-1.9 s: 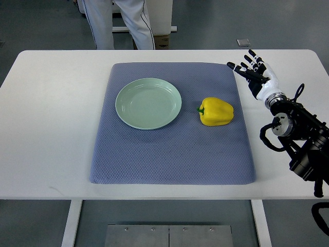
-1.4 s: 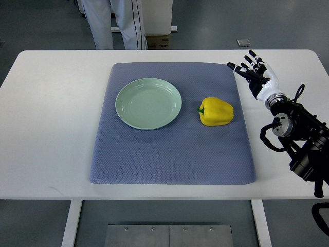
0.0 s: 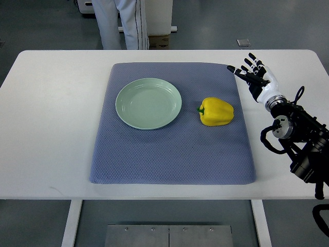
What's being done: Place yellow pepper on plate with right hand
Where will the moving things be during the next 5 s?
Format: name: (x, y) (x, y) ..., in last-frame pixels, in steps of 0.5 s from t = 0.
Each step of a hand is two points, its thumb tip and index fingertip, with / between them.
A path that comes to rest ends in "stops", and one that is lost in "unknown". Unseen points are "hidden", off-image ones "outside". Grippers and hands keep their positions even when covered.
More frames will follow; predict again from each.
black and white robot hand: (228, 67)/(249, 54) (226, 68)/(248, 54) (226, 67)/(248, 53) (226, 66)/(248, 48) (227, 64)/(249, 44) (222, 72)/(240, 42) (219, 87)/(228, 51) (220, 104)/(218, 66) (220, 121)/(208, 81) (216, 124)/(203, 91) (212, 123)/(200, 97)

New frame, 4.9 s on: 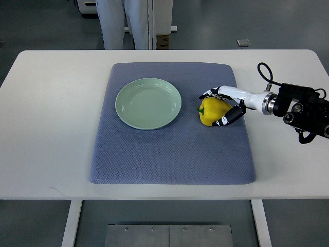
yellow bell pepper: (216, 112) (216, 105) (180, 95) (158, 87) (158, 89) (157, 98) (159, 103) (160, 104) stops
black and white robot hand: (212, 125)/(199, 98) (211, 116)/(201, 92) (175, 107)/(165, 82) (153, 99)/(143, 75) (153, 100)/(143, 76) (152, 110)/(141, 86) (155, 113)/(142, 88) (161, 102)/(155, 74) (169, 88)/(172, 56) (176, 74)/(188, 39) (202, 57)/(223, 34)

